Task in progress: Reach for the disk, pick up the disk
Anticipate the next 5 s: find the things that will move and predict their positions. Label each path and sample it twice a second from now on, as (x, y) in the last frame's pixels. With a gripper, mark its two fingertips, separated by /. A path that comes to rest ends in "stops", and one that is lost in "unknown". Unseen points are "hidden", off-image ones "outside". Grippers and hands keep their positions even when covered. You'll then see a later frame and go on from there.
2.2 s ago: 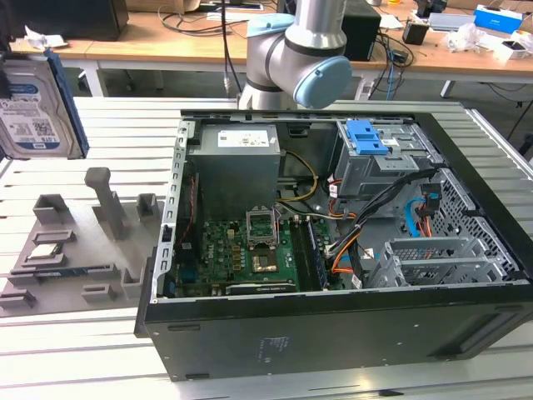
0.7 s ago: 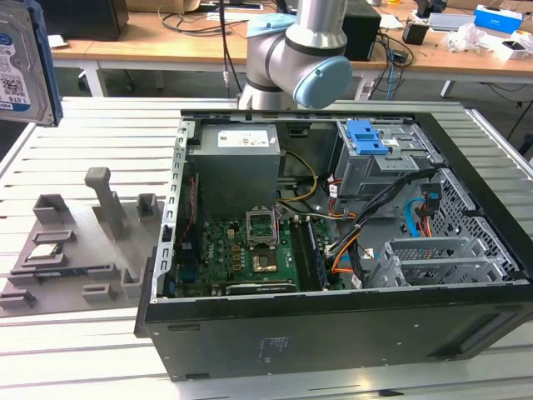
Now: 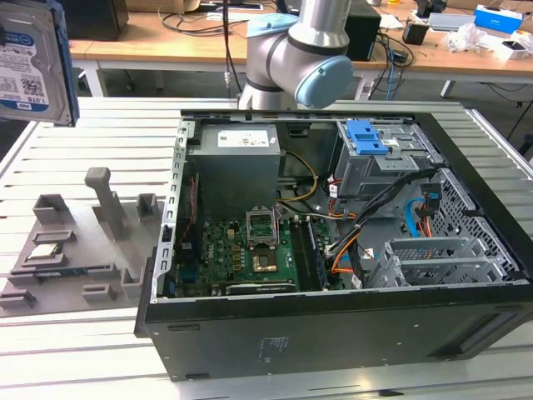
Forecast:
hard disk in blue caddy: (21, 62) (41, 63) (62, 63) (80, 63) (100, 63) (124, 63) (148, 63) (168, 64) (188, 64) (208, 64) (227, 64)
black two-finger gripper: (0, 43)/(5, 36) (19, 44)/(25, 36) (42, 44)/(48, 37) (63, 45)/(68, 37) (86, 45)/(90, 38) (113, 46)/(117, 39) (138, 47)/(141, 39) (158, 47)/(161, 40) (178, 47)/(180, 40) (200, 48)/(201, 40) (221, 49)/(222, 41)

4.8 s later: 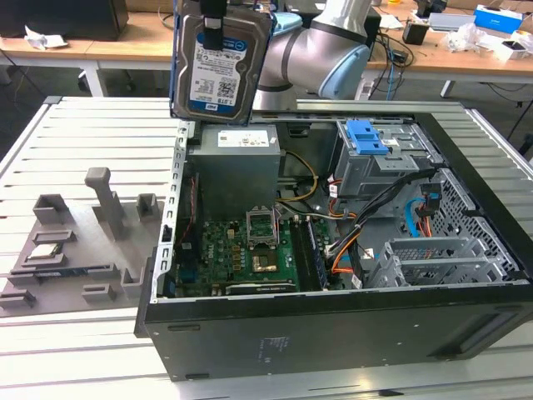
hard disk in blue caddy: (220, 64) (238, 65) (254, 65) (270, 66) (286, 66) (302, 67) (306, 68) (307, 70) (309, 71) stops
black two-finger gripper: (213, 48)/(214, 41) (232, 49)/(233, 41) (251, 49)/(251, 42) (268, 50)/(268, 42) (285, 50)/(285, 43) (302, 51)/(301, 43) (307, 52)/(306, 45) (308, 54)/(307, 46) (309, 56)/(308, 48) (310, 59)/(309, 50) (311, 61)/(310, 53)

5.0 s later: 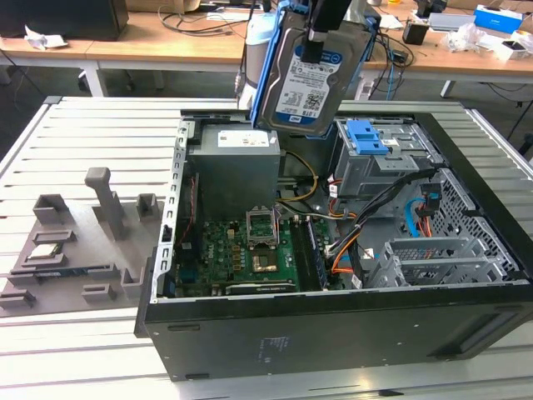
hard disk in blue caddy: (311, 75) (312, 77) (313, 78) (314, 80) (314, 82) (315, 85) (316, 91) (318, 98) (321, 107) (324, 115) (327, 123)
black two-finger gripper: (311, 61)/(310, 53) (311, 63)/(310, 55) (312, 65)/(311, 57) (313, 67)/(312, 59) (313, 70)/(312, 61) (314, 73)/(313, 65) (316, 79)/(315, 70) (319, 87)/(318, 78) (322, 96)/(320, 86) (325, 105)/(323, 95) (328, 114)/(326, 104)

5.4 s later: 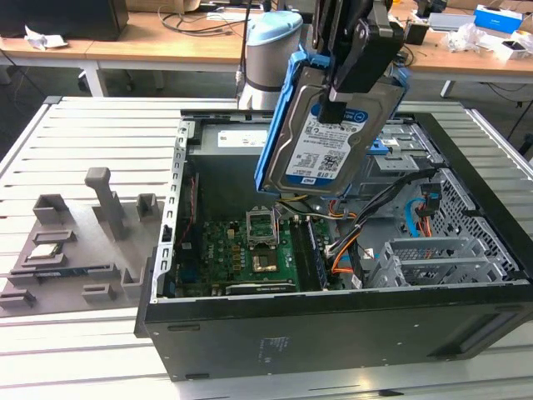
hard disk in blue caddy: (329, 130) (332, 141) (335, 152) (339, 163) (343, 176) (347, 192) (348, 192) (352, 192) (359, 192) (366, 192) (372, 192)
black two-finger gripper: (331, 122)/(328, 112) (335, 134)/(332, 123) (338, 146)/(336, 135) (342, 158)/(339, 147) (347, 173)/(344, 162) (353, 193)/(350, 180) (354, 193)/(351, 180) (358, 193)/(354, 180) (365, 193)/(361, 180) (372, 193)/(368, 181) (379, 193)/(375, 181)

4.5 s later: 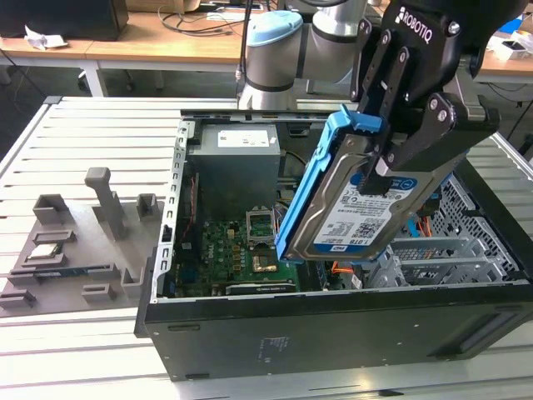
hard disk in blue caddy: (366, 192) (372, 192) (378, 193) (385, 193) (396, 193) (407, 193) (418, 193) (437, 193) (456, 193) (481, 192) (506, 191)
black two-finger gripper: (372, 193)/(368, 181) (379, 193)/(375, 181) (385, 193)/(381, 181) (391, 193)/(387, 181) (403, 193)/(398, 181) (414, 193)/(409, 181) (426, 193)/(421, 181) (445, 193)/(439, 181) (464, 193)/(458, 181) (491, 193)/(484, 180) (516, 191)/(509, 178)

